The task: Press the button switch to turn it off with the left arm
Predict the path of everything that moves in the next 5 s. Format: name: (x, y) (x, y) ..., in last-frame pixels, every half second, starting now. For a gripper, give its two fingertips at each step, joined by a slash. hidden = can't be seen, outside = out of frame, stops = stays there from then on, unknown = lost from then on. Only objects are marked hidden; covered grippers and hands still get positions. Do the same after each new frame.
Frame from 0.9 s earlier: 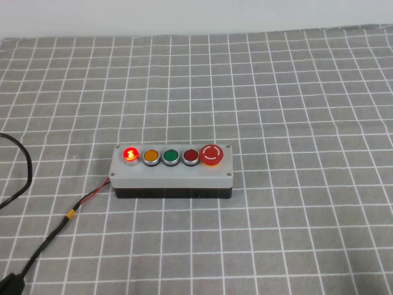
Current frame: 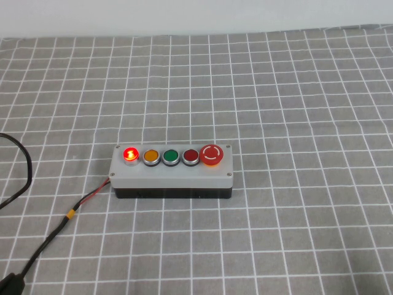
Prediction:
black robot gripper: (12, 274)/(20, 276) (5, 254)/(13, 256) outside outside outside outside outside (77, 109)/(83, 109) (99, 130)/(104, 130) (120, 151)/(125, 151) outside

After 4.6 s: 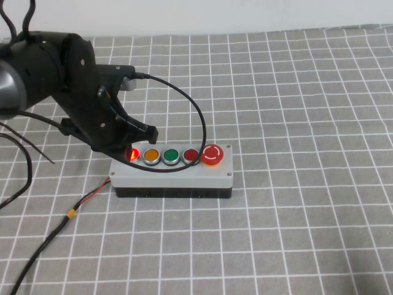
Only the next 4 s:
black robot gripper: (125, 155)/(129, 155) outside outside outside outside (0, 229)/(6, 230) (21, 257)/(29, 260) (16, 275)/(24, 277) (18, 275)/(26, 277)

